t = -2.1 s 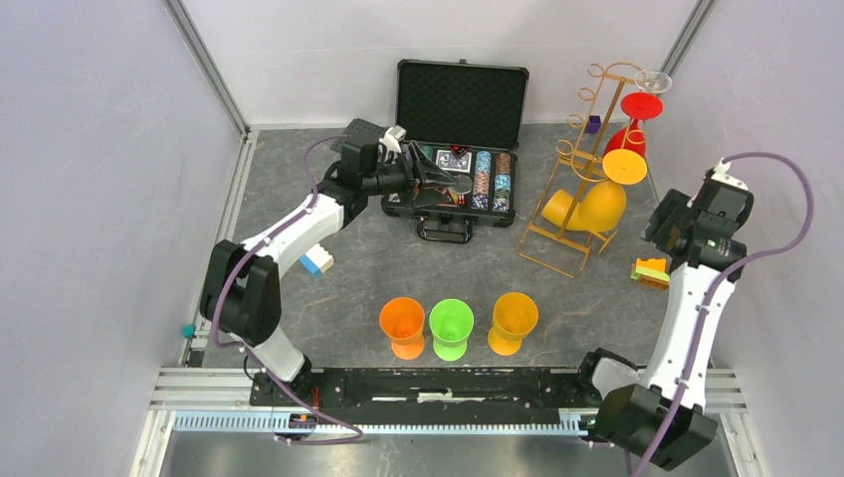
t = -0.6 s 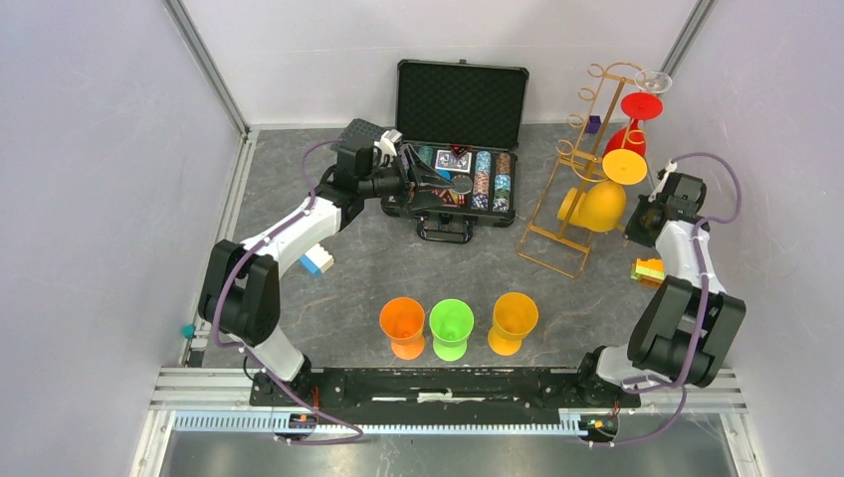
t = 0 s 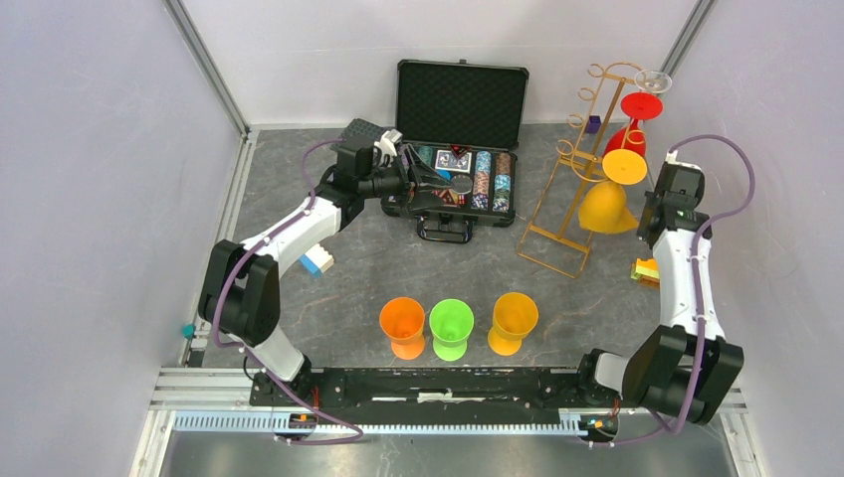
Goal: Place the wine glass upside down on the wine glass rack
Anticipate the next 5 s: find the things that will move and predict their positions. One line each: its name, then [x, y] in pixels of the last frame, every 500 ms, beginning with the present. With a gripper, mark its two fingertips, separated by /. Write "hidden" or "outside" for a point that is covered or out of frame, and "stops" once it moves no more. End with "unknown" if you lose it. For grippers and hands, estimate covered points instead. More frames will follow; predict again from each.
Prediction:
yellow wine glass: [611, 215] [660, 170] [707, 137] [731, 128] [634, 38] [537, 123] [464, 187] [458, 192] [456, 198] [455, 196] [478, 165]
robot's left gripper: [445, 200]/[453, 185] [445, 202]/[453, 187] [444, 205]/[453, 189] [445, 204]/[453, 189] [444, 202]/[452, 187] [395, 158]/[404, 143] [423, 160]/[428, 147] [452, 181]/[455, 176] [453, 184]/[456, 179] [457, 173]/[457, 173] [469, 156]/[469, 156]
robot's right gripper: [659, 236]/[659, 236] [720, 172]/[720, 172] [742, 148]/[742, 148] [773, 145]/[773, 145] [685, 34]/[685, 34] [519, 115]/[519, 115] [484, 176]/[484, 176] [475, 181]/[475, 181] [474, 184]/[474, 184] [470, 193]/[471, 179] [465, 202]/[486, 160]

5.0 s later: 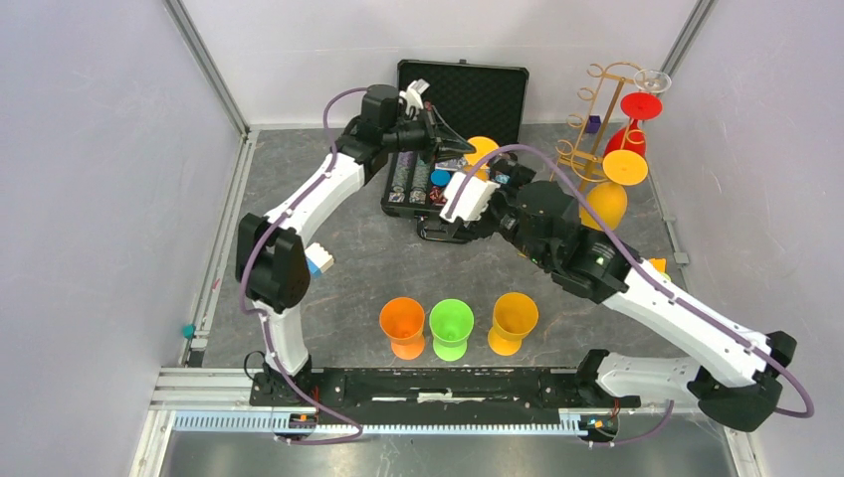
yellow wine glass: [476, 166] [514, 149] [521, 138] [519, 128] [482, 128] [476, 130] [474, 137] [473, 135] [472, 134] [473, 132] [482, 123]
red wine glass: [630, 132] [630, 132] [630, 132] [630, 132] [630, 132] [630, 132] [629, 132] [621, 131] [613, 133] [601, 142] [601, 142]
clear wine glass: [641, 108] [641, 108] [641, 108] [641, 108] [641, 108] hidden hidden hidden hidden [599, 111] [599, 111]
robot's left gripper: [475, 150]/[475, 150] [518, 119]/[518, 119] [526, 95]/[526, 95] [516, 101]/[516, 101] [479, 94]/[479, 94] [479, 108]/[479, 108] [478, 110]/[478, 110] [475, 109]/[475, 109] [474, 107]/[474, 107] [475, 105]/[475, 105] [479, 93]/[479, 93]
robot's right gripper: [464, 203]/[489, 161] [499, 241]/[538, 212] [526, 273]/[566, 255] [503, 204]/[546, 184] [541, 113]/[590, 105] [592, 107]/[623, 111] [571, 113]/[590, 116] [573, 118]/[577, 118] [572, 123]/[572, 123] [565, 140]/[568, 140] [556, 130]/[586, 130]

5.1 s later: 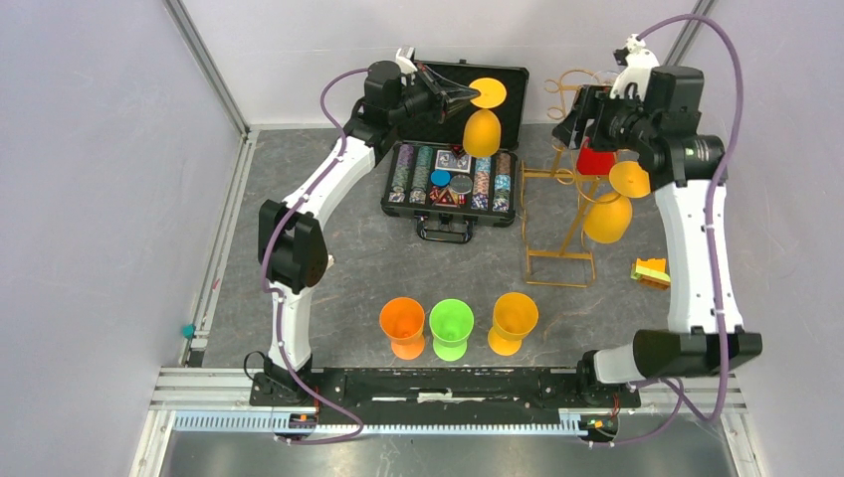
yellow wine glass: [484, 121] [511, 109] [529, 109] [534, 107] [540, 102] [542, 111] [546, 109] [538, 115] stops
yellow wine glass: [615, 204] [615, 204] [615, 204] [615, 204] [615, 204] [615, 204] [615, 204] [615, 204] [615, 204] [615, 204] [589, 204]
robot's left gripper: [479, 93]/[479, 93] [498, 79]/[498, 79] [521, 79]/[521, 79] [525, 85]/[525, 85] [530, 73]/[530, 73] [537, 83]/[537, 83] [541, 92]/[542, 81] [528, 117]/[536, 88] [467, 115]/[489, 97] [382, 195]/[414, 201] [383, 262]/[390, 307]
robot's right gripper: [555, 131]/[585, 130] [568, 104]/[607, 99] [567, 108]/[606, 102] [566, 114]/[605, 107] [565, 117]/[604, 110] [564, 120]/[603, 114] [565, 121]/[604, 115] [565, 122]/[604, 116] [561, 122]/[599, 117] [555, 127]/[590, 125] [537, 151]/[568, 153]

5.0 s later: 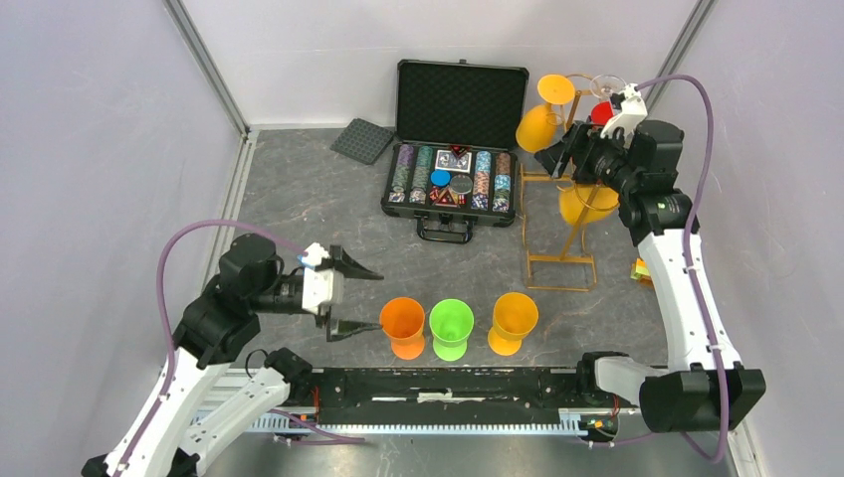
yellow wine glass: [588, 204] [571, 219] [575, 224] [575, 225] [575, 225] [575, 225] [575, 225] [575, 225] [574, 224] [575, 215] [617, 185]
robot's left gripper: [384, 277]/[384, 321] [392, 297]/[382, 338] [402, 277]/[396, 323] [407, 228]/[420, 266] [415, 195]/[443, 211] [418, 199]/[449, 200] [410, 205]/[442, 204] [412, 207]/[444, 206] [408, 212]/[440, 212] [408, 211]/[440, 212] [411, 204]/[443, 205]
robot's right gripper: [537, 154]/[568, 155] [536, 157]/[565, 158] [545, 140]/[577, 138] [595, 107]/[639, 112] [666, 115]/[708, 138] [638, 197]/[676, 218] [619, 203]/[652, 224] [593, 221]/[615, 239] [587, 215]/[603, 232] [599, 219]/[599, 219] [612, 217]/[612, 217]

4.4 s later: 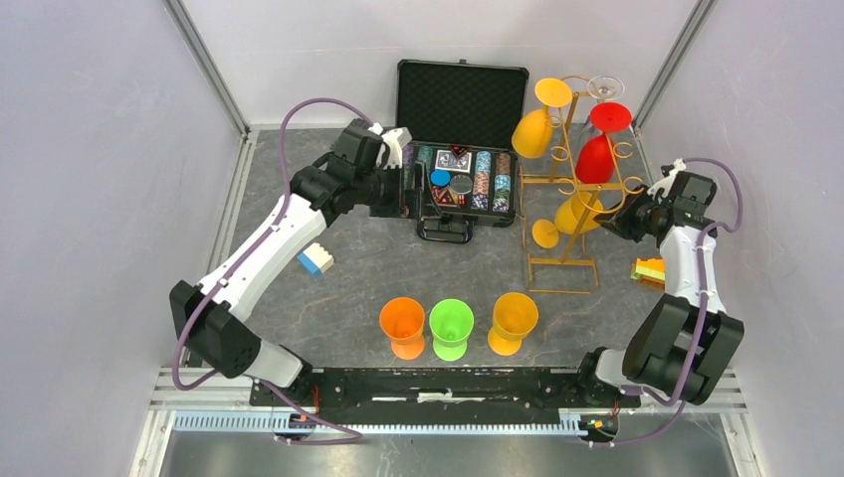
yellow wine glass: [570, 219] [612, 189] [653, 159] [695, 129] [614, 125] [518, 127] [471, 133] [468, 139] [457, 149] [433, 193] [425, 217]
robot's left gripper: [407, 213]/[439, 213] [410, 205]/[442, 207] [412, 202]/[444, 203] [415, 195]/[447, 196] [422, 169]/[452, 167] [416, 103]/[430, 96] [419, 123]/[432, 116] [416, 143]/[421, 141] [421, 149]/[421, 149] [376, 154]/[376, 154] [417, 195]/[417, 195]
robot's right gripper: [597, 218]/[599, 220] [605, 219]/[605, 219] [637, 212]/[637, 212] [718, 154]/[718, 154] [691, 72]/[691, 72] [533, 116]/[533, 116] [514, 129]/[514, 129] [510, 134]/[510, 134] [504, 140]/[518, 140] [510, 140]/[537, 138] [480, 151]/[497, 154]

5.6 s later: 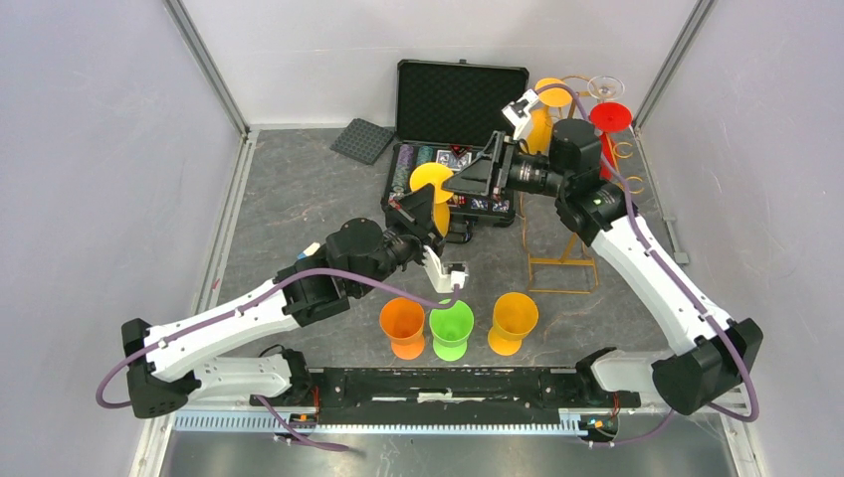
yellow wine glass: [433, 200] [425, 186] [480, 95] [530, 61] [578, 107] [627, 153] [636, 165] [623, 165] [617, 169] [612, 174] [609, 177]
robot's left gripper: [433, 187]/[433, 187] [436, 180]/[431, 210] [403, 182]/[410, 215] [405, 196]/[414, 232] [403, 206]/[416, 243] [419, 218]/[438, 256] [420, 220]/[442, 258] [417, 219]/[441, 256] [420, 220]/[442, 258] [429, 207]/[455, 245] [423, 238]/[449, 270]
robot's right gripper: [443, 185]/[449, 189] [434, 180]/[434, 180] [460, 87]/[460, 87] [577, 27]/[577, 27] [680, 85]/[680, 85] [648, 153]/[648, 153] [637, 142]/[637, 142] [625, 149]/[625, 149] [623, 147]/[632, 155] [628, 149]/[656, 164] [650, 126]/[688, 140]

